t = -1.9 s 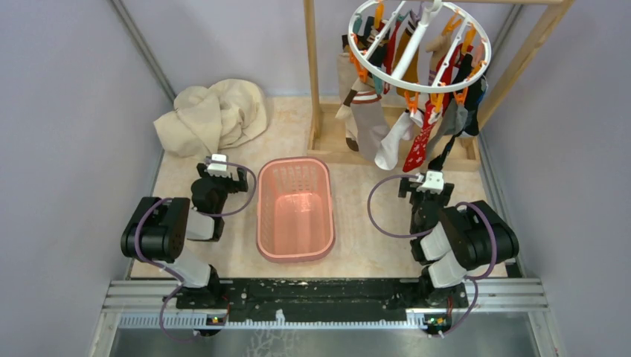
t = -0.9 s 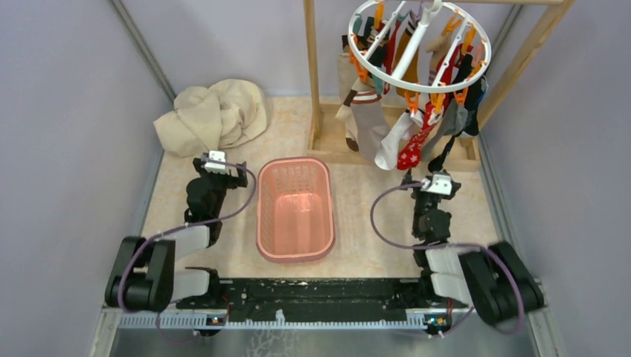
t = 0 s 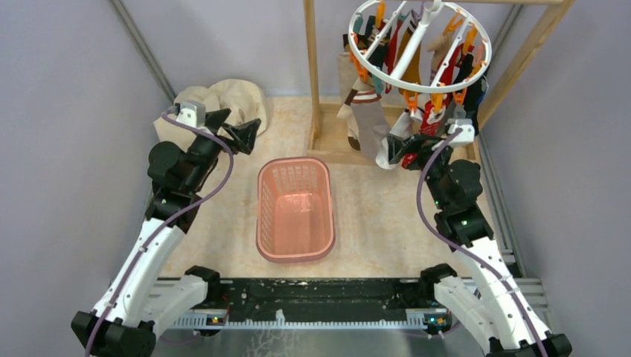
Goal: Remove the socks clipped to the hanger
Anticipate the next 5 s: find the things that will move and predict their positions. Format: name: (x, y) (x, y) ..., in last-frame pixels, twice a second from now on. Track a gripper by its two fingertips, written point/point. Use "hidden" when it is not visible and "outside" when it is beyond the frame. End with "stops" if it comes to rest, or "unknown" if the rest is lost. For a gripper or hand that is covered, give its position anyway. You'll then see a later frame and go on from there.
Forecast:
wooden hanging stand: (419, 87) (419, 87) (419, 87) (419, 87) (419, 87) (419, 87) (419, 87) (387, 88) (348, 87) (325, 86) (317, 85)
round white clip hanger with socks: (414, 77) (414, 77) (414, 77) (414, 77) (414, 77) (414, 77) (414, 77) (381, 79) (344, 80) (321, 80) (315, 80)
crumpled beige cloth: (212, 117) (212, 117) (212, 117) (212, 117) (212, 117) (212, 117) (212, 117) (212, 117) (205, 118) (199, 118) (195, 118)
robot's left gripper: (231, 110)/(258, 119) (268, 102)/(289, 112) (288, 92)/(315, 99) (292, 83)/(320, 86) (298, 77)/(319, 80) (311, 82)/(318, 83) (310, 83)/(316, 83) (281, 85)/(286, 85) (244, 92)/(250, 91) (229, 93)/(235, 92) (224, 92)/(229, 91)
robot's right gripper: (389, 134)/(419, 133) (393, 110)/(423, 115) (418, 101)/(452, 109) (415, 113)/(448, 122) (411, 115)/(444, 123) (411, 118)/(445, 125) (410, 122)/(443, 129) (409, 122)/(443, 129) (411, 113)/(446, 121) (410, 112)/(444, 119) (417, 109)/(444, 119)

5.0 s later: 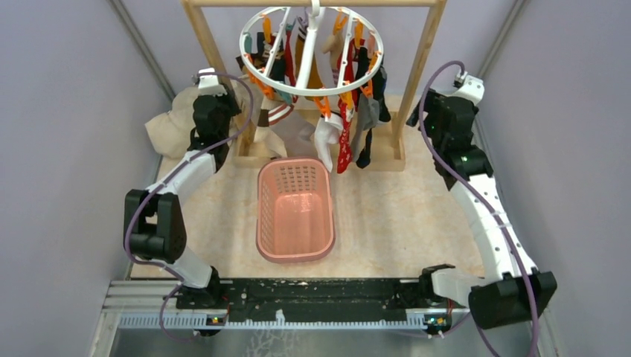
wooden hanging stand: (317, 85) (315, 83) (312, 77) (310, 70) (309, 65) stops
round white clip hanger with socks: (314, 80) (311, 77) (309, 68) (307, 58) (306, 51) stops
robot's left gripper: (224, 92)/(229, 91) (222, 89)/(227, 88) (221, 83)/(226, 82) (222, 79)/(227, 78) (221, 71)/(226, 69) (216, 107)/(240, 100) (214, 111)/(238, 103) (231, 155)/(251, 146) (232, 168)/(252, 160) (231, 175)/(252, 168) (230, 175)/(252, 168)
robot's right gripper: (417, 109)/(443, 119) (412, 99)/(428, 106) (401, 101)/(410, 104) (397, 86)/(406, 90) (393, 81)/(402, 85) (394, 102)/(410, 109) (383, 125)/(403, 130) (343, 166)/(360, 160) (318, 171)/(331, 160) (294, 157)/(305, 141) (292, 172)/(300, 156)

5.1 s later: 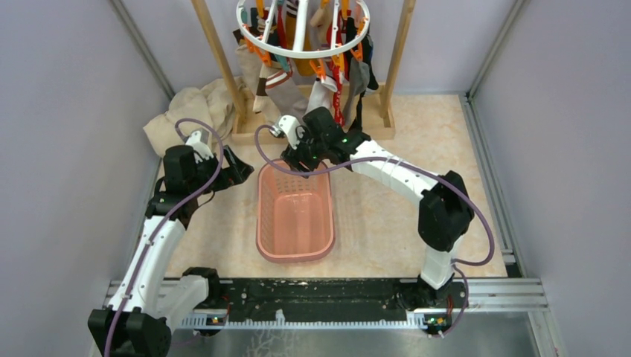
pink plastic basket: (295, 209) (281, 210) (284, 204) (305, 196) (319, 184) stops
robot's left gripper: (230, 175)/(252, 168) (229, 174)/(251, 168) (229, 174)/(251, 168) (229, 175)/(251, 168) (229, 175)/(251, 168) (229, 173)/(251, 167) (234, 170)/(255, 163) (241, 164)/(259, 159) (237, 174)/(255, 169) stops
robot's right gripper: (292, 172)/(299, 156) (295, 169)/(299, 162) (320, 172)/(323, 168) (360, 186)/(365, 184) (369, 178)/(374, 178) (354, 180)/(379, 181) (369, 153)/(401, 157) (362, 175)/(392, 171) (357, 177)/(386, 177) (358, 181)/(387, 179) (355, 186)/(383, 184)

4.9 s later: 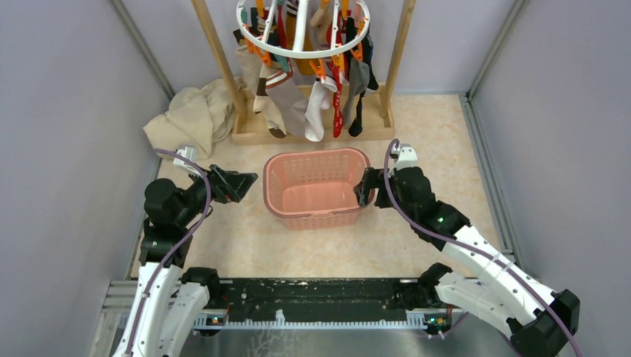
robot's left gripper: (238, 172)/(256, 174) (233, 170)/(252, 167) (225, 168)/(246, 162) (245, 169)/(263, 165) (242, 144)/(260, 145) (267, 124)/(284, 131) (266, 110)/(288, 117) (268, 104)/(292, 112) (273, 99)/(290, 104) (274, 94)/(282, 97) (244, 105)/(267, 109)
robot's right gripper: (355, 187)/(384, 185) (359, 179)/(387, 176) (362, 171)/(392, 173) (355, 174)/(382, 168) (350, 177)/(373, 173) (348, 182)/(368, 179) (348, 183)/(367, 180) (346, 186)/(365, 182) (347, 187)/(365, 183) (346, 187)/(365, 183) (327, 161)/(345, 155)

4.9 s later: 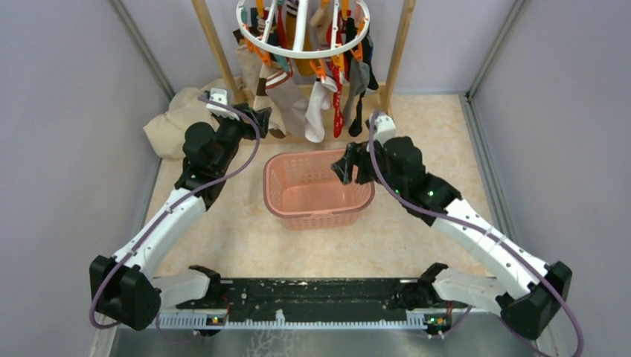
wooden hanging stand: (309, 64) (309, 64) (309, 64) (309, 64) (309, 64) (309, 64) (309, 64) (309, 69) (311, 78) (315, 88) (320, 94)
round white clip hanger with socks: (306, 50) (306, 50) (306, 50) (306, 50) (306, 50) (306, 50) (306, 50) (305, 57) (307, 68) (312, 82) (316, 93)
robot's left gripper: (248, 103)/(270, 107) (225, 123)/(254, 120) (217, 128)/(242, 119) (223, 131)/(240, 124) (223, 134)/(240, 129) (227, 135)/(240, 131) (231, 134)/(240, 131) (232, 140)/(241, 137) (231, 153)/(240, 150) (234, 168)/(244, 165) (232, 178)/(252, 171)
robot's right gripper: (332, 165)/(351, 160) (321, 137)/(341, 133) (399, 116)/(415, 123) (390, 121)/(401, 126) (386, 121)/(397, 127) (382, 124)/(394, 128) (386, 128)/(394, 130) (388, 131)/(394, 132) (392, 146)/(398, 147) (400, 163)/(407, 165) (392, 169)/(407, 173)

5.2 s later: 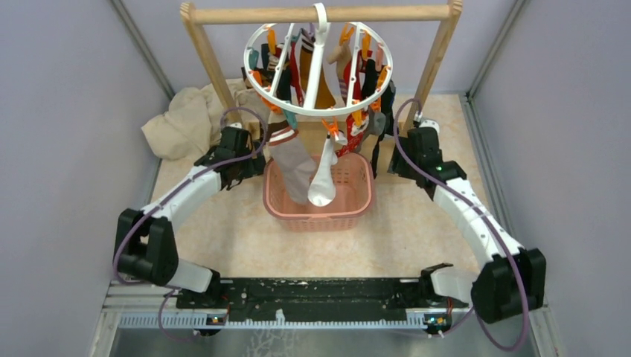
pink plastic basket: (318, 190) (323, 193) (323, 195) (321, 201) (328, 210) (340, 215) (335, 222) (325, 234) (319, 236) stops
robot's left gripper: (236, 174)/(262, 168) (234, 168)/(260, 162) (230, 166)/(257, 160) (229, 165)/(256, 159) (227, 164)/(254, 158) (227, 164)/(254, 158) (224, 158)/(252, 152) (225, 158)/(252, 152) (225, 158)/(252, 152) (219, 146)/(247, 141) (222, 150)/(249, 145)
robot's right gripper: (391, 165)/(406, 168) (375, 175)/(390, 175) (361, 187)/(376, 184) (366, 188)/(371, 188) (375, 202)/(381, 201) (391, 207)/(397, 207) (386, 217)/(392, 217) (370, 230)/(375, 230) (370, 225)/(400, 226) (347, 198)/(361, 194) (313, 172)/(320, 169)

